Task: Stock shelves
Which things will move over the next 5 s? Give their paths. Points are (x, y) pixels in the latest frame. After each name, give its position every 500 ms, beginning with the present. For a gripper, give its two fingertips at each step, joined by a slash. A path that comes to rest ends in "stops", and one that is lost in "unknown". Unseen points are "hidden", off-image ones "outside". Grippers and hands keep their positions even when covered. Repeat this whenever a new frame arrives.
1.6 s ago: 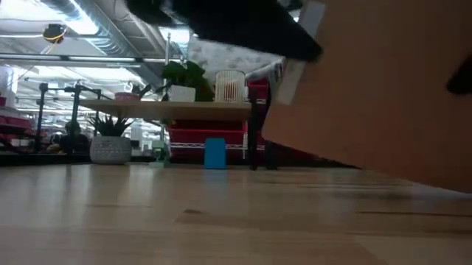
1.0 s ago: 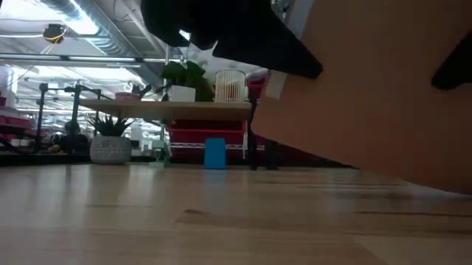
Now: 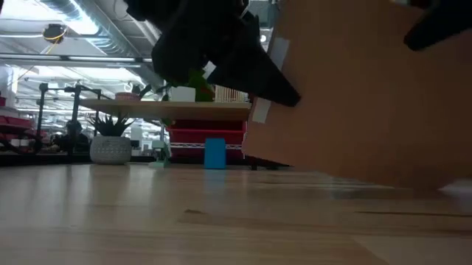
brown book: (375, 85) (367, 90) (359, 95) (362, 94) (363, 77) (343, 4) (353, 39) (341, 68) (315, 92) (310, 102) (309, 104)
left gripper: (299, 101)/(294, 102) (294, 105)/(290, 105) (290, 109)/(286, 109) (289, 104)/(285, 104) (289, 98)/(285, 98) outside (212, 14)/(207, 21) (215, 18)/(210, 24) (218, 20)/(213, 26) stops
right gripper: (406, 43)/(403, 52) (399, 59)/(396, 65) (392, 76)/(389, 78) (389, 66)/(386, 68) (386, 53)/(384, 56) outside (366, 28)/(370, 28) (347, 43)/(351, 43) (319, 73)/(322, 72) (307, 83)/(310, 83) (305, 83)/(307, 82)

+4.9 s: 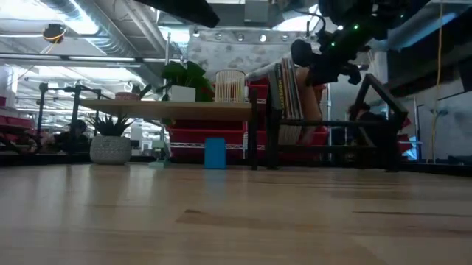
brown book: (309, 104) (307, 104) (305, 105) (304, 105) (304, 105) (299, 104) stops
left gripper: (219, 21)/(213, 27) (219, 21)/(213, 27) (219, 21)/(213, 27) (219, 22)/(214, 28) (220, 24)/(215, 29) (221, 24)/(215, 30) (222, 25)/(216, 31) (223, 26)/(218, 33) (225, 28)/(220, 34) (231, 34)/(226, 40) outside
right gripper: (305, 85)/(308, 84) (306, 78)/(303, 75) (306, 72)/(298, 66) (313, 79)/(305, 71) (324, 96)/(319, 88) (304, 116)/(302, 111) (303, 106)/(301, 102) (309, 68)/(307, 65) (320, 40)/(318, 28) (324, 62)/(323, 44) (302, 116)/(297, 104)

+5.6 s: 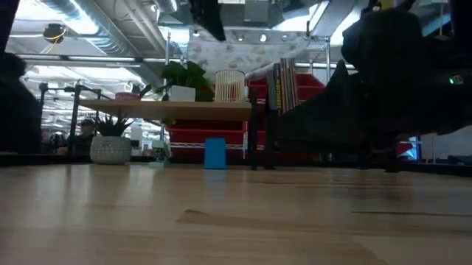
cream wire candle holder: (230, 87) (230, 87) (230, 87) (226, 86) (197, 53) (167, 20) hidden hidden hidden hidden hidden
left gripper: (224, 40)/(221, 41) (219, 59)/(216, 61) (226, 79)/(229, 75) (230, 89)/(231, 85) outside outside outside outside outside outside outside
right gripper: (276, 140)/(274, 127) (276, 149)/(274, 135) (276, 161)/(273, 148) (285, 171)/(276, 152) (284, 169)/(276, 151) (284, 167)/(277, 151) (274, 170)/(267, 154) (267, 172)/(259, 156) stops

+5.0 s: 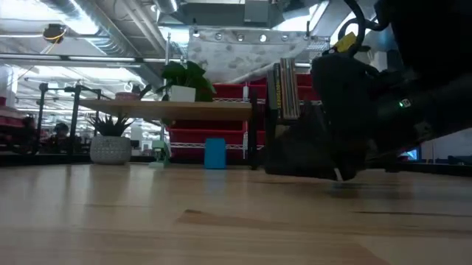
leafy plant in white pot: (185, 84) (185, 84) (185, 84) (185, 84) (185, 85) (184, 87) (181, 85) (184, 69) (191, 37) (294, 52) (421, 77)
left gripper: outside outside (184, 33)/(172, 36) (194, 51)/(183, 54) (190, 78)/(182, 79) (187, 92)/(182, 88) (185, 92)/(184, 88) (194, 70)/(191, 66) (199, 26)/(195, 23) (296, 29)/(296, 26) (417, 43)/(421, 39)
right gripper: (267, 172)/(259, 156) (267, 172)/(259, 156) (267, 171)/(258, 156) (267, 171)/(256, 156) (267, 171)/(255, 157) (267, 171)/(255, 157) (267, 171)/(255, 157) (267, 171)/(255, 157) (280, 111)/(275, 92) outside outside

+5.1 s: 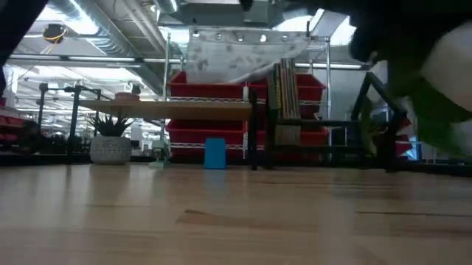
leafy plant in white pot: (446, 82) (454, 121) (263, 98) (177, 63) hidden hidden hidden hidden hidden hidden hidden
left gripper: (441, 46)/(446, 42) (450, 87)/(455, 82) (258, 94)/(261, 88) (174, 24)/(180, 20) outside outside outside outside outside outside outside
right gripper: outside outside outside outside outside outside outside outside (263, 34)/(251, 9) (250, 61)/(248, 41) (230, 105)/(243, 95)

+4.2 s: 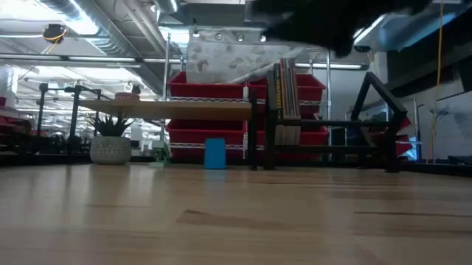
right gripper: (263, 34)/(251, 9) (242, 78)/(246, 63) (222, 123)/(241, 117) (208, 151)/(236, 151) (206, 156)/(233, 156) (205, 161)/(231, 159) (203, 153)/(230, 154) (200, 133)/(228, 138) (200, 140)/(228, 142) (205, 150)/(231, 150) (212, 156)/(229, 157)

